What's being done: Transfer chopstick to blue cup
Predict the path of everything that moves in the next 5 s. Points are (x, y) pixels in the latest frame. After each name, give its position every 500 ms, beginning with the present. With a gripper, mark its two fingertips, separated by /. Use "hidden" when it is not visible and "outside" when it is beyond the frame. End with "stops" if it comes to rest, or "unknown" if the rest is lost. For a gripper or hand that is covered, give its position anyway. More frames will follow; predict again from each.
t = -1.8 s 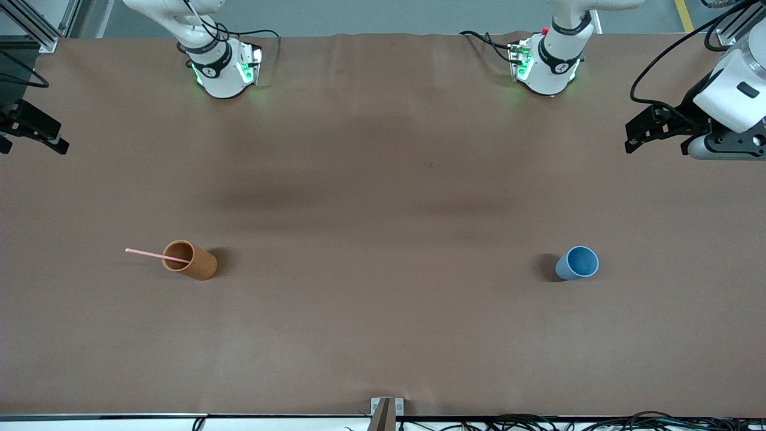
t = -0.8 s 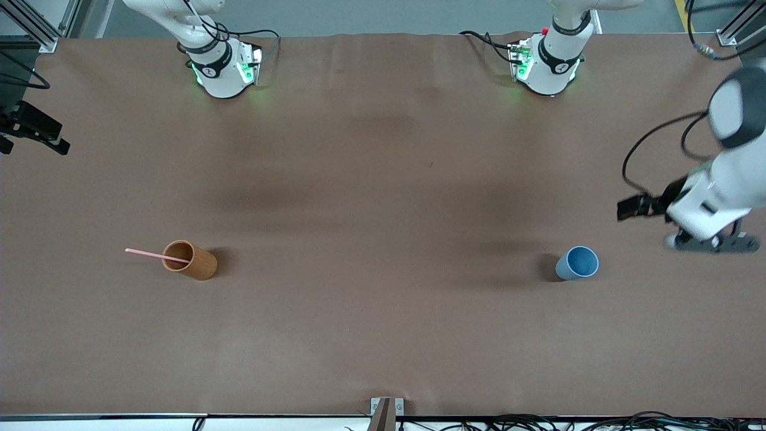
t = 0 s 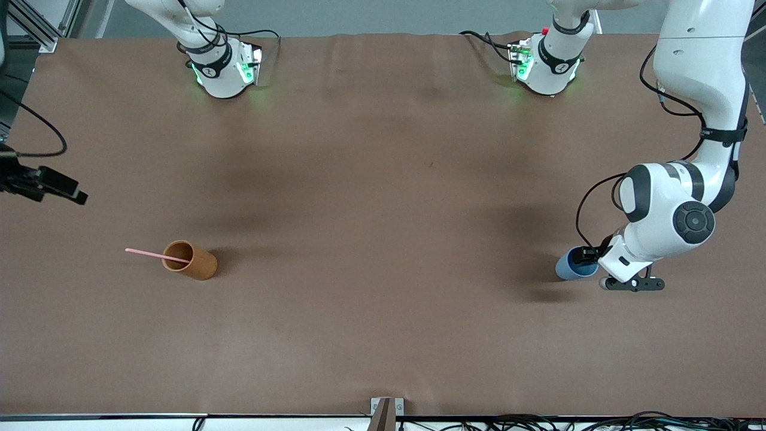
blue cup: (577, 263) (534, 250) (490, 236) (447, 223) (414, 227) (399, 230) stops
pink chopstick: (164, 257) (164, 257) (164, 257) (164, 257) (165, 259) (165, 260) (165, 260) (162, 259) (130, 238) (172, 222) (284, 200)
robot's left gripper: (577, 261)/(607, 261) (587, 263)/(593, 263) (555, 253)/(556, 253) (456, 221)/(458, 220) (418, 225)/(420, 224) (408, 227)/(410, 226) (401, 231)/(413, 226) (437, 230)/(472, 219) (548, 198)/(592, 195) (609, 148)/(659, 153) (619, 149)/(669, 155)
robot's right gripper: (43, 197)/(83, 200) (84, 231)/(112, 235) (108, 246)/(127, 250) (127, 251)/(135, 254) (134, 252)/(139, 254) (137, 250)/(140, 251) (136, 251)/(139, 252) (134, 253)/(136, 254) (92, 229)/(94, 229) (119, 207)/(123, 208) (261, 176)/(266, 177)

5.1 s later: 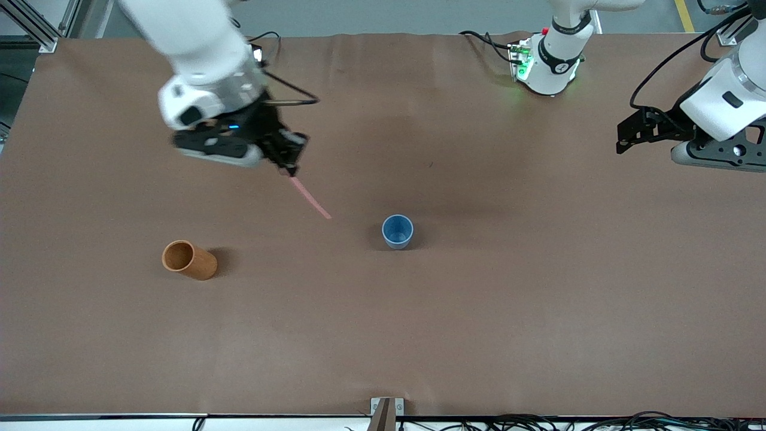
pink chopstick: (309, 195) (370, 196) (389, 207) stops
robot's right gripper: (291, 172)/(296, 173) (362, 177)/(366, 178) (381, 190)/(385, 191) (385, 203)/(389, 204) (383, 210)/(405, 214) (339, 214)/(379, 224) (175, 200)/(222, 212) (46, 179)/(96, 188) (20, 124)/(75, 128) (22, 116)/(77, 118) (21, 128)/(75, 128)

